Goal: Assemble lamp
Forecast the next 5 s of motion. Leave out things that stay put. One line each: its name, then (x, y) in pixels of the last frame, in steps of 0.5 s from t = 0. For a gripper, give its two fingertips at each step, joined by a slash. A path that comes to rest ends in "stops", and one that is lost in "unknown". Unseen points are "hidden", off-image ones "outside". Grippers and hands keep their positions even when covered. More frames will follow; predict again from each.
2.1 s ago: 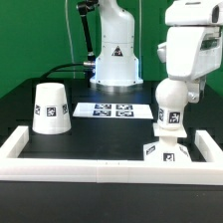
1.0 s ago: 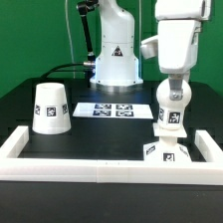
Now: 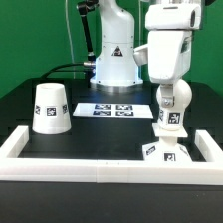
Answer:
white light bulb: (173, 105) (174, 105) (175, 105) (177, 105) (184, 105) (187, 105) (189, 105) stops
white lamp base: (168, 149) (169, 149) (172, 149) (175, 149) (184, 149) stops
gripper: (168, 106)/(173, 100) (164, 105)/(178, 100) (160, 105)/(185, 101) (160, 104)/(190, 101) (167, 102)/(201, 102) (173, 100)/(203, 104) (183, 99)/(202, 106) (184, 99)/(208, 107) (177, 102)/(213, 105) (172, 104)/(213, 101) (173, 105)/(209, 99)

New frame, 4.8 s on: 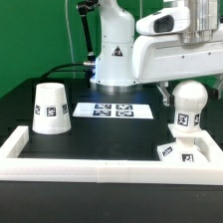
gripper: (173, 104)/(211, 99) (174, 106)/(205, 99) (182, 106)/(198, 97) (192, 108)/(194, 98) (193, 107)/(191, 99) (189, 107)/(194, 99) (181, 104)/(204, 100) (175, 103)/(205, 101) (170, 101)/(204, 104) (172, 99)/(202, 105) (174, 99)/(204, 106)

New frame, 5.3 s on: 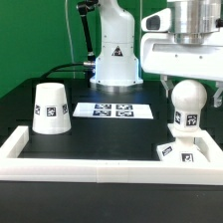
gripper: (175, 99)/(211, 105) (174, 102)/(215, 103) (173, 105)/(210, 100) (181, 107)/(202, 99) (188, 109)/(199, 99) (190, 111)/(190, 100) (189, 110)/(190, 101) (180, 109)/(195, 102) (177, 106)/(203, 102) (173, 104)/(205, 104) (171, 104)/(205, 106)

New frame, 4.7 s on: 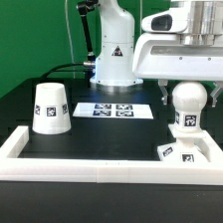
white light bulb: (189, 107) (188, 107) (186, 106) (184, 106) stops
white lamp base: (185, 149) (184, 149) (179, 149) stops
gripper: (172, 104)/(205, 105) (171, 103)/(205, 106) (171, 103)/(201, 108) (171, 103)/(206, 109) (177, 95)/(216, 99) (170, 93)/(207, 94) (128, 98)/(162, 98) (79, 90)/(114, 89) (81, 90)/(115, 90) (60, 81)/(93, 81) (48, 80)/(81, 80)

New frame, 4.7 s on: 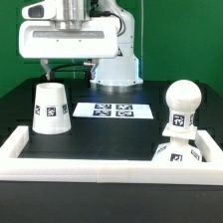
white lamp shade: (51, 109) (51, 109) (51, 109) (65, 106) (82, 102) (99, 99) (117, 82) (131, 69) (170, 41) (189, 56) (183, 83)
gripper: (54, 79)/(87, 79) (48, 83)/(81, 83) (50, 91)/(81, 92) (60, 94)/(74, 94) (73, 95)/(75, 95) (112, 85)/(114, 85) (133, 70)/(135, 70) (148, 53)/(151, 52) (189, 23)/(191, 23) (211, 36)/(213, 36) (205, 65)/(208, 65)

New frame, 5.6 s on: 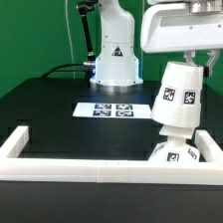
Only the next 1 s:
white lamp shade: (179, 95) (179, 103) (178, 109)
gripper: (199, 77)/(201, 77) (173, 71)/(201, 70) (165, 70)/(205, 69)

